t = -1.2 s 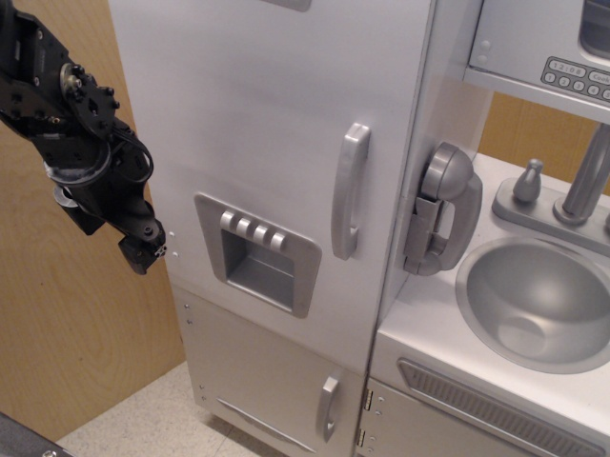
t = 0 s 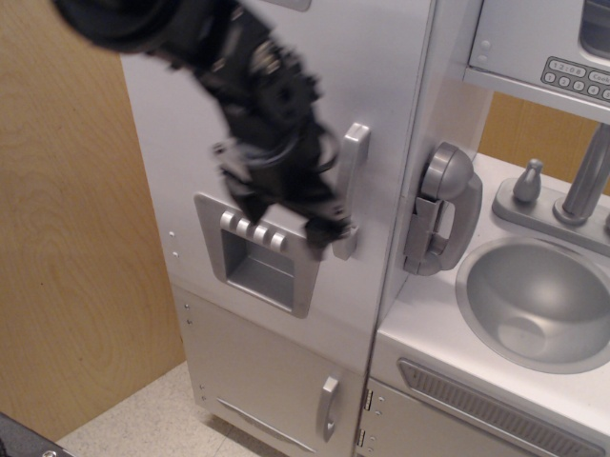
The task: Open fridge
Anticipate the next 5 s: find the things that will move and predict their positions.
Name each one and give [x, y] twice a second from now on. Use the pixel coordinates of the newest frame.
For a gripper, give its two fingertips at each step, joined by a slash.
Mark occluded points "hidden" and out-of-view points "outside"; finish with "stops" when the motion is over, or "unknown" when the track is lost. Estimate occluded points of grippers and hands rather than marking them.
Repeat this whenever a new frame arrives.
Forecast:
silver fridge door with dispenser: [274, 157] [274, 157] [274, 157] [265, 165] [249, 178] [241, 183] [239, 184] [239, 184] [233, 186] [219, 190] [210, 193]
black robot gripper: [254, 222]/[317, 257] [296, 199]/[361, 228] [318, 186]/[369, 206] [296, 199]/[332, 213] [249, 223]/[284, 241] [192, 260]/[242, 289] [210, 309]/[274, 352] [325, 324]/[392, 372] [366, 311]/[434, 364] [320, 300]/[384, 357] [293, 294]/[354, 352]

